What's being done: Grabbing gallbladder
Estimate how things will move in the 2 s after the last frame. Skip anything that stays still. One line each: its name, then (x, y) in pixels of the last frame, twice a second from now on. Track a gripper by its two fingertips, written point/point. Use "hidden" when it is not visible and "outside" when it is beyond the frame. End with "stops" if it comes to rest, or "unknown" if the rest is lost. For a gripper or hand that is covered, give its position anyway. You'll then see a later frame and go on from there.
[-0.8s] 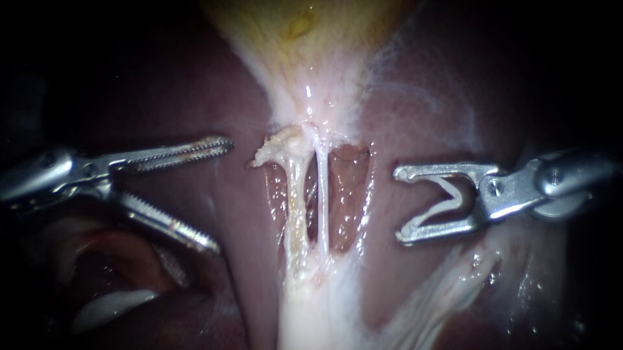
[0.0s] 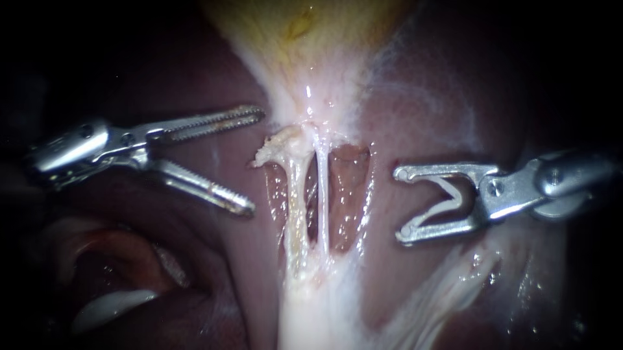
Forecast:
left gripper: (264, 113)/(253, 212) (278, 126)/(269, 187) (291, 139)/(286, 162) (276, 135)/(272, 149) (254, 126)/(251, 139)

